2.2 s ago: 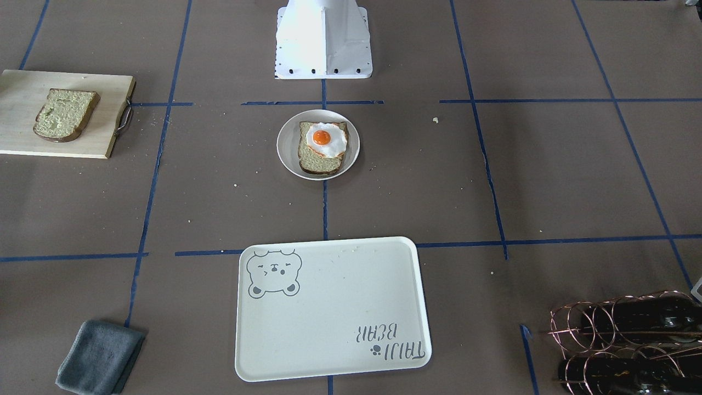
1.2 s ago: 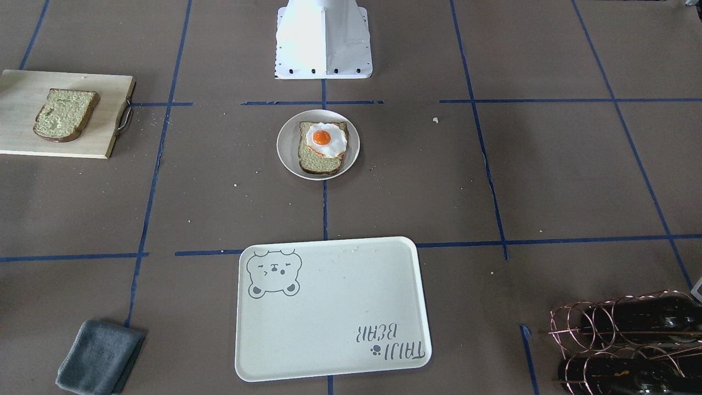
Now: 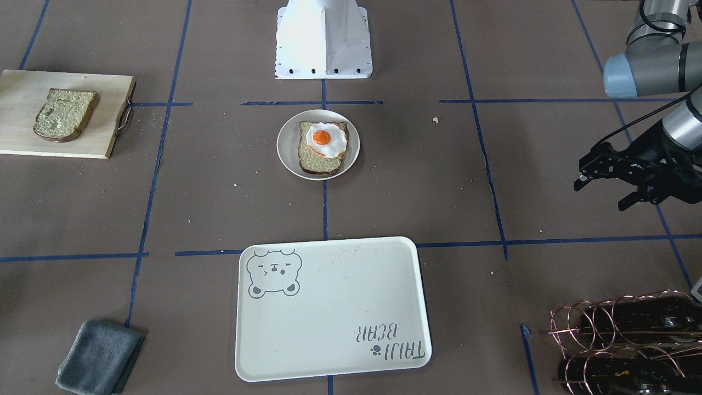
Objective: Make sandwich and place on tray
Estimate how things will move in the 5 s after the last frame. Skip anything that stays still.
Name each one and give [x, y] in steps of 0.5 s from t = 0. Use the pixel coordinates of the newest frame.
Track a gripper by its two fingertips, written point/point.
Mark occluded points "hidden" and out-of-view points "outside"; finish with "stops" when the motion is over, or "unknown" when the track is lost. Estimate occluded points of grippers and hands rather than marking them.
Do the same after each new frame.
plain bread slice: [66, 114] [66, 114] [66, 114] [66, 114] [66, 114] [66, 114] [69, 114] [76, 112] [82, 111] [124, 125] [185, 143]
robot's left gripper: [620, 207]/[578, 189] [580, 202]/[541, 185] [563, 200]/[525, 183] stops
robot's right gripper: outside [26, 106]/outside [46, 109]/[13, 111] [57, 112]/[28, 114] [56, 113]/[36, 114] [54, 112]/[39, 113] [54, 112]/[38, 112] [49, 113]/[44, 113] [59, 110]/[55, 111] [90, 113]/[87, 114] [176, 144]/[174, 144]

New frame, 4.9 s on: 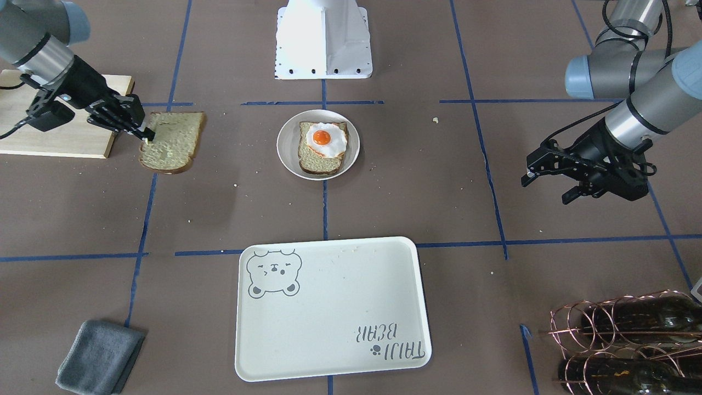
plain bread slice: [172, 142] [228, 147] [272, 143] [316, 140] [323, 139] [322, 139] [322, 139] [322, 139] [322, 139] [320, 139] [312, 141]
robot's left gripper: [561, 200]/[523, 184] [557, 199]/[520, 184] [539, 194]/[504, 180] [534, 193]/[499, 179] [501, 192]/[467, 179] [429, 175]/[396, 166] [384, 152]/[365, 148] [365, 142]/[351, 138] [359, 141]/[349, 139] [354, 143]/[347, 142] [347, 140]/[345, 140]
robot's right gripper: [153, 139]/[151, 140] [251, 138]/[248, 138] [301, 130]/[298, 131] [305, 137]/[303, 137] [311, 136]/[293, 138] [280, 140]/[241, 140] [218, 151]/[175, 152] [178, 151]/[133, 156] [166, 152]/[121, 156] [161, 151]/[116, 155] [128, 151]/[81, 156]

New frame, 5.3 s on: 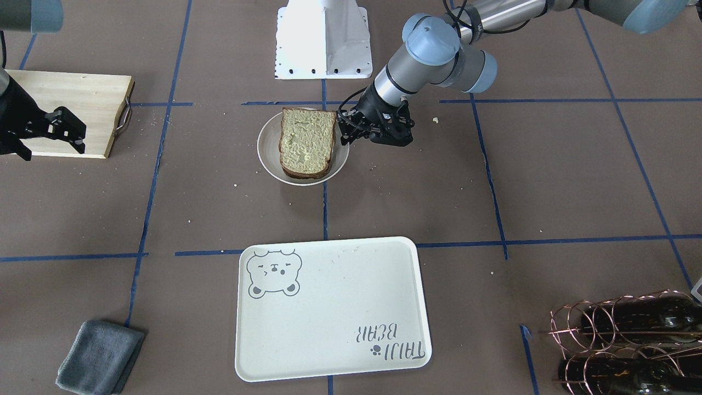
plain bread slice: [307, 142] [312, 191] [324, 236] [336, 280] [342, 304] [342, 308] stops
round white plate: [304, 147] [308, 194] [319, 239] [332, 284] [338, 309] stops
bread slice with egg topping: [307, 149] [309, 194] [319, 238] [330, 281] [336, 304] stops
robot's left gripper: [343, 143]/[342, 142] [347, 177]/[346, 177] [352, 224]/[350, 225] [361, 259]/[360, 260] [360, 268]/[359, 270] [382, 253]/[367, 269] [441, 217]/[409, 228] [527, 204]/[484, 205] [656, 205]/[602, 197] outside/[687, 172] outside
robot's right gripper: [83, 150]/[34, 157] [11, 147]/outside outside outside outside outside outside outside outside outside outside

